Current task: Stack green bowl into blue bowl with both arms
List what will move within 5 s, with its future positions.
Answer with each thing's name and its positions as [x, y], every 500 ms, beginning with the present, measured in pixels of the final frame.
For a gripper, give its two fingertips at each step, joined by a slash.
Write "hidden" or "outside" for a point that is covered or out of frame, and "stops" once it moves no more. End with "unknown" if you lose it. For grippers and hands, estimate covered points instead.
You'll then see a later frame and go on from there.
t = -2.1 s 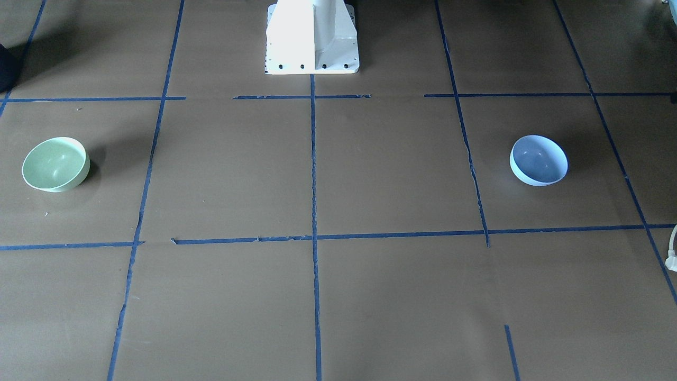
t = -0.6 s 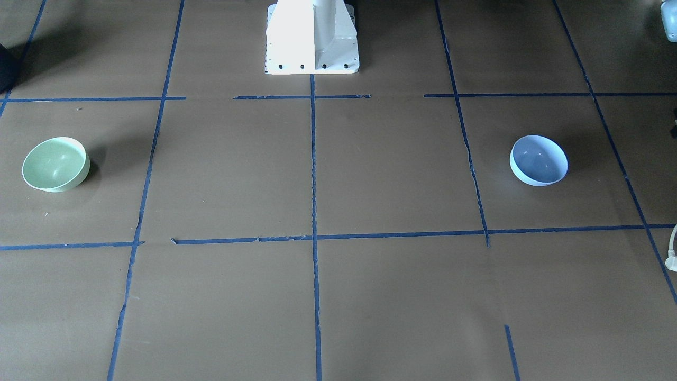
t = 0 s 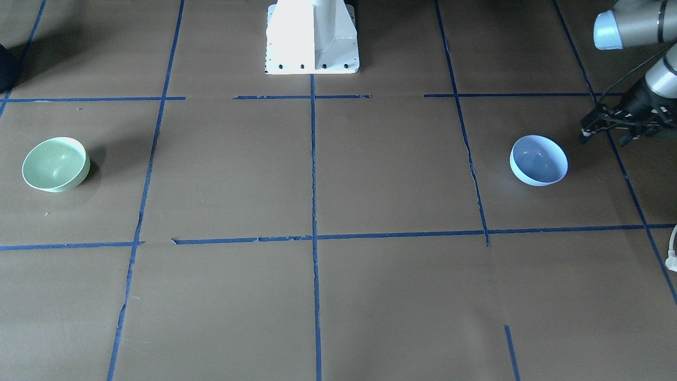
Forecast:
blue bowl: [538, 161] [532, 160] [527, 160] [485, 161] [409, 162] [332, 164] [309, 164] stops
robot's left gripper: [591, 152]/[557, 151] [571, 163]/[540, 165] [554, 166]/[547, 167] [510, 171]/[508, 171] [387, 174]/[385, 174] [332, 167]/[331, 167] [335, 166]/[326, 167] [416, 159]/[379, 159] [609, 166]/[564, 158] outside outside
robot's right gripper: outside outside outside outside outside outside outside outside outside outside [4, 163]/outside

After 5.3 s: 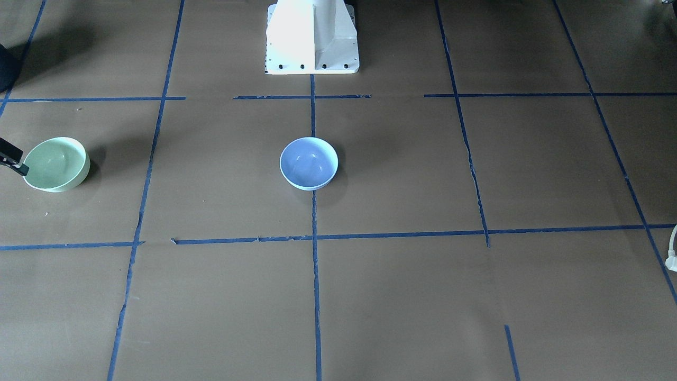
green bowl: [56, 164] [61, 165] [66, 166] [95, 169] [142, 169] [205, 163] [268, 157] [310, 154] stops
robot's right gripper: [32, 172]/outside [52, 171]/[24, 176] [47, 173]/[45, 173] [96, 176]/[95, 176] [207, 170]/[205, 169] [278, 148]/[276, 148] [289, 146]/[286, 146] [292, 152]/[273, 149] [247, 174]/[208, 170] [95, 199]/[45, 203] outside

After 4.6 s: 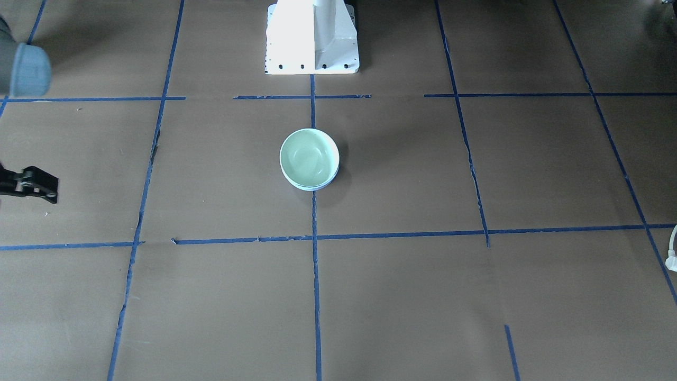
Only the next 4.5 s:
robot's right gripper: [64, 198]/[12, 204] outside outside outside outside outside outside outside outside outside

